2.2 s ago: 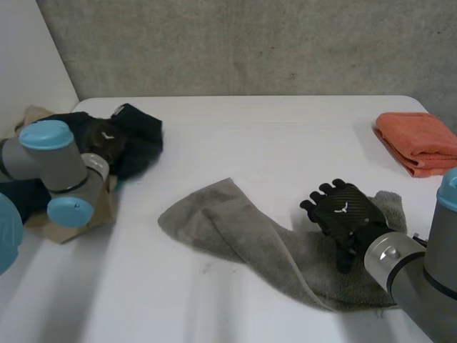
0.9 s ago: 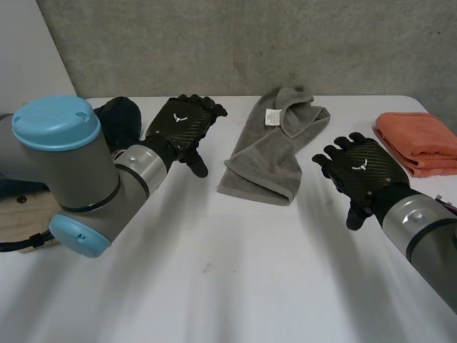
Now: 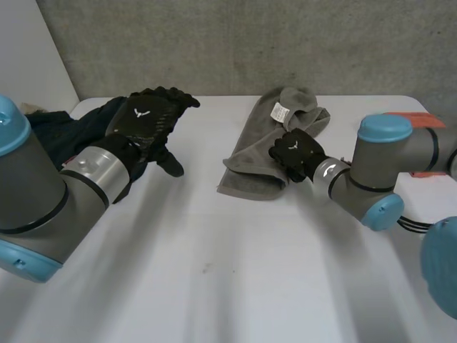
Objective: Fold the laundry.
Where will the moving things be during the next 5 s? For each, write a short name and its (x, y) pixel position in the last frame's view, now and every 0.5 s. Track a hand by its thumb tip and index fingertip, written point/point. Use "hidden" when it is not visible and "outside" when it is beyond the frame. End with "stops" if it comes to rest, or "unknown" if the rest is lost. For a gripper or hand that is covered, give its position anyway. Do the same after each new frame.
gray towel: (270, 146) (227, 218) (227, 218) (229, 196) (232, 168) (268, 187) (286, 18) (261, 182) (254, 169) (248, 156) (243, 149)
left robot hand: (180, 173)/(199, 105) (144, 111)/(153, 27) (154, 225)/(171, 164) (150, 199)/(164, 160) (144, 138)/(151, 121) (156, 149)/(166, 137) (111, 16)/(121, 7) (144, 214)/(162, 166) (144, 203)/(160, 167) (144, 192)/(157, 168) (147, 182)/(160, 156)
right robot hand: (291, 178)/(272, 156) (168, 290)/(131, 261) (290, 228)/(250, 176) (342, 163)/(315, 122) (376, 99)/(367, 77) (386, 124)/(376, 104) (432, 21)/(420, 6) (388, 216)/(361, 177) (382, 212)/(358, 175) (377, 209)/(355, 173) (371, 206)/(351, 171)

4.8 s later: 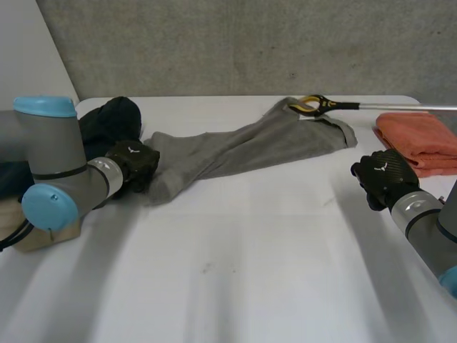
gray towel: (244, 149) (242, 149) (243, 147) (245, 153) (248, 142) (266, 136) (275, 178) (265, 158) (258, 140) (265, 132) (266, 105)
yellow and black reacher tool: (368, 106) (392, 99) (408, 109) (420, 105) hidden hidden hidden hidden hidden hidden hidden
left robot hand: (144, 186)/(156, 168) (150, 176)/(165, 138) (160, 168)/(174, 134) (177, 152)/(191, 128) (185, 123)/(199, 98) (175, 117)/(184, 94) (172, 166)/(184, 141) (145, 151)/(157, 127) (124, 131)/(136, 108) (124, 87)/(135, 66) (123, 88)/(133, 66)
right robot hand: (373, 207)/(353, 172) (367, 206)/(348, 170) (368, 190)/(347, 144) (332, 169)/(302, 117) (302, 134)/(275, 101) (350, 123)/(333, 84) (353, 173)/(330, 121) (362, 125)/(347, 88) (378, 84)/(369, 61) (419, 76)/(408, 53) (414, 77)/(403, 56)

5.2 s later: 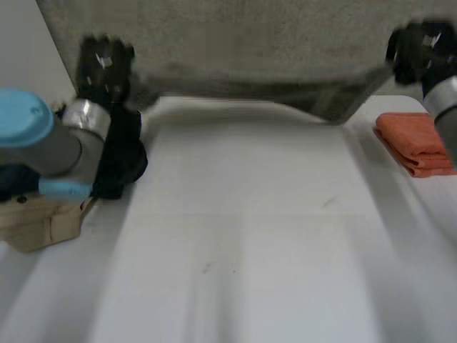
gray towel: (264, 89) (268, 204) (264, 192) (260, 191) (260, 191) (303, 198) (275, 190) (267, 195) (262, 205) (238, 212) (239, 212)
left robot hand: (123, 100)/(131, 77) (124, 252)/(136, 237) (139, 170)/(150, 153) (143, 147)/(165, 105) (146, 165)/(167, 104) (150, 166)/(172, 100) (149, 167)/(171, 99) (170, 176)/(196, 109) (190, 182)/(219, 114) (195, 169)/(216, 96) (208, 223)/(223, 157)
right robot hand: (400, 80)/(389, 60) (447, 233)/(431, 225) (401, 165)/(386, 148) (393, 135)/(383, 79) (396, 209)/(381, 169) (445, 203)/(436, 186) (277, 211)/(258, 189) (290, 202)/(272, 177) (331, 194)/(313, 161) (271, 203)/(242, 139) (289, 219)/(266, 162)

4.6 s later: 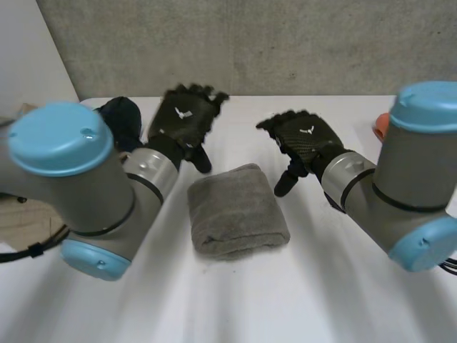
gray towel: (238, 212) (239, 212) (238, 212) (247, 177) (388, 96) (429, 125) (431, 137) stops
dark navy shorts: (77, 150) (77, 150) (77, 150) (77, 150) (77, 150) (77, 150) (77, 150) (78, 150) (107, 153) (215, 201) (237, 211)
left robot hand: (207, 170)/(227, 96) (208, 237)/(221, 172) (243, 169)/(297, 97) (246, 160)/(304, 89) (253, 119)/(307, 27) (257, 124)/(309, 32) (165, 101)/(191, 18) (93, 104)/(101, 48) (122, 116)/(134, 88) (220, 153)/(246, 105) (156, 225)/(177, 176)
right robot hand: (278, 193)/(258, 126) (291, 225)/(268, 171) (263, 267)/(228, 206) (261, 194)/(239, 159) (409, 105)/(401, 76) outside outside (372, 142)/(343, 78) (365, 186)/(335, 123) (385, 168)/(361, 99) (300, 202)/(273, 155)

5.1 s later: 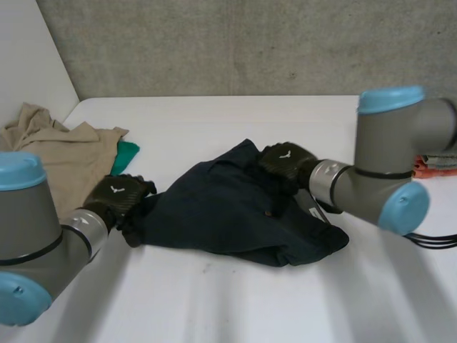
dark navy shorts: (237, 211) (230, 136) (221, 99) (253, 239) (258, 198) (261, 186) (256, 187) (278, 197) (244, 206) (246, 206) (250, 209)
left robot hand: (136, 242)/(154, 193) (126, 67)/(137, 46) (159, 87)/(169, 66) (167, 322)/(179, 305) (197, 152)/(210, 127) (185, 129)/(208, 67) (185, 156)/(216, 102) (185, 159)/(210, 89) (182, 121)/(199, 40) (215, 186)/(236, 135) (212, 205)/(230, 168)
right robot hand: (278, 211)/(250, 170) (286, 74)/(276, 47) (298, 86)/(284, 59) (355, 279)/(338, 258) (330, 166)/(318, 141) (332, 147)/(313, 86) (338, 209)/(326, 186) (300, 171)/(283, 145) (263, 199)/(217, 126) (295, 197)/(272, 141) (301, 223)/(279, 174)

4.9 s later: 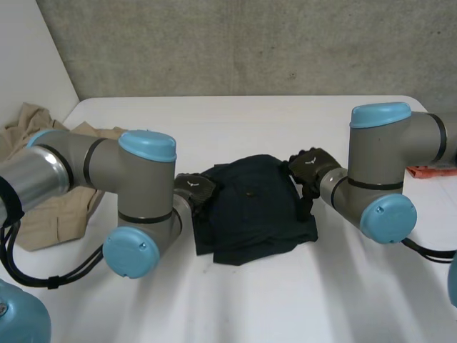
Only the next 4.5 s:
dark navy shorts: (251, 209) (246, 208) (243, 189) (276, 167) (362, 142) (431, 122) stops
khaki shorts: (51, 177) (51, 177) (51, 177) (51, 177) (51, 177) (51, 177) (51, 178) (66, 181) (141, 190) (215, 200)
green cloth: hidden hidden hidden hidden hidden (111, 161) (111, 161) (114, 162) (129, 165) (143, 169)
left robot hand: (206, 219)/(219, 191) (235, 147)/(274, 72) (248, 145)/(300, 69) (259, 139)/(318, 57) (266, 125)/(325, 31) (276, 116)/(336, 9) (126, 50)/(153, 29) (63, 175)/(77, 141) (113, 165)/(128, 118) (163, 156)/(178, 95)
right robot hand: (303, 217)/(281, 168) (289, 247)/(270, 198) (276, 208)/(259, 170) (268, 184)/(252, 154) outside outside outside (353, 202)/(321, 139) (350, 215)/(322, 148) (347, 228)/(322, 158)

